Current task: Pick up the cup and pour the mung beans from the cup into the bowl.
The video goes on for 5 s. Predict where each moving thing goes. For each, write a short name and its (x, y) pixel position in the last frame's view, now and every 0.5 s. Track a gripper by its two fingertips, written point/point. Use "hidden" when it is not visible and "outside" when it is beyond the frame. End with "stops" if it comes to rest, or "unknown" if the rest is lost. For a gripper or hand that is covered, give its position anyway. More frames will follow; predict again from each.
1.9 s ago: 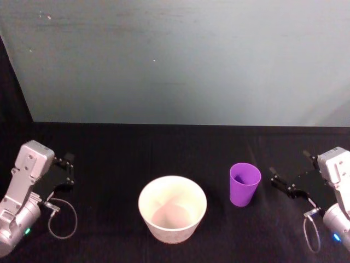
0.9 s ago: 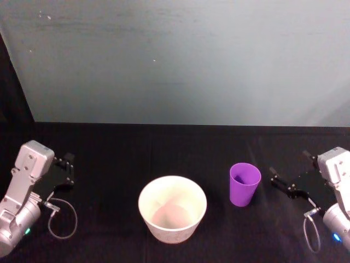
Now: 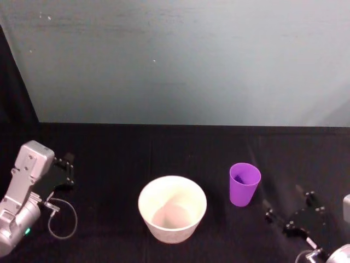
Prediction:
purple cup: (244, 184) (244, 184) (244, 184) (244, 184) (243, 183) (242, 183) (242, 183) (241, 184) (241, 184) (243, 179) (250, 156)
robot's right gripper: (267, 205)/(297, 191) (244, 203)/(271, 190) (237, 190)/(264, 177) (231, 187)/(258, 173) (227, 182)/(254, 169) (223, 183)/(250, 170) (224, 183)/(248, 171) (226, 181)/(246, 171) (226, 181)/(246, 171) (226, 181)/(246, 171) (232, 168)/(252, 159)

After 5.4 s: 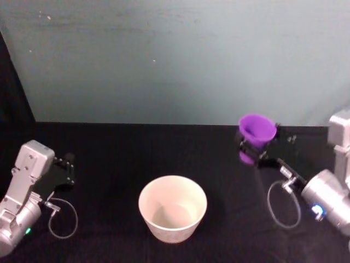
purple cup: (255, 138) (269, 106) (273, 98) stops
robot's right gripper: (239, 136)/(261, 125) (251, 102)/(275, 91) (255, 94)/(278, 83) stops

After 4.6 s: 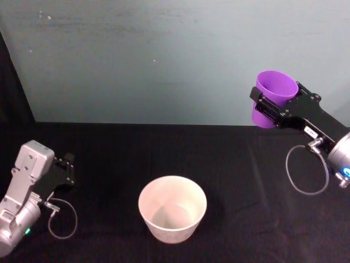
purple cup: (273, 98) (273, 98) (273, 98) (273, 98) (273, 98) (273, 98) (273, 98) (273, 98) (273, 98) (273, 98) (265, 100)

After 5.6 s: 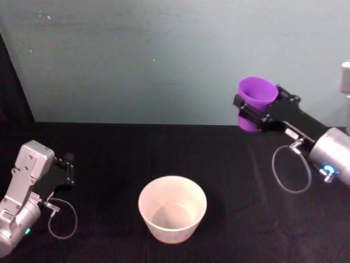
purple cup: (255, 103) (224, 116) (213, 131) (214, 141) (211, 145) (208, 154) (206, 161) (203, 164) stops
mung beans: hidden hidden (219, 136) hidden (215, 150) (208, 158) (202, 168) (193, 179) (181, 198) (173, 212) (172, 215)
robot's right gripper: (238, 101)/(259, 88) (209, 120)/(227, 102) (203, 141)/(216, 118) (206, 154)/(213, 128) (203, 157)/(207, 130) (198, 166)/(199, 140) (198, 174)/(194, 150) (197, 178)/(191, 155) (197, 179)/(190, 158) (197, 176)/(188, 157) (198, 175)/(186, 157)

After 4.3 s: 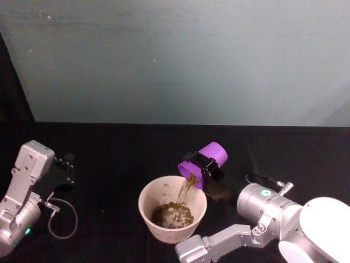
purple cup: (202, 165) (201, 163) (201, 163) (217, 152) (240, 143) (249, 144) (250, 145) (250, 154) (248, 170) (244, 183) (241, 189)
robot's right gripper: (197, 178)/(188, 158) (198, 175)/(187, 157) (198, 175)/(185, 159) (204, 161)/(201, 138) (230, 151)/(245, 127) (235, 151)/(254, 131) (235, 151)/(253, 131) (236, 152)/(253, 137) (233, 171)/(249, 156) (230, 184)/(246, 170) (226, 190)/(242, 176)

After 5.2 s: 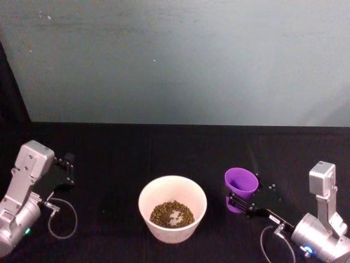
robot's right gripper: (226, 190)/(242, 176) (226, 190)/(242, 176) (227, 190)/(243, 175) (226, 189)/(243, 175) (225, 191)/(245, 174) (224, 193)/(246, 173) (225, 185)/(248, 165) (241, 157)/(268, 142) (268, 147)/(300, 140) (282, 152)/(316, 148) (285, 157)/(319, 154)

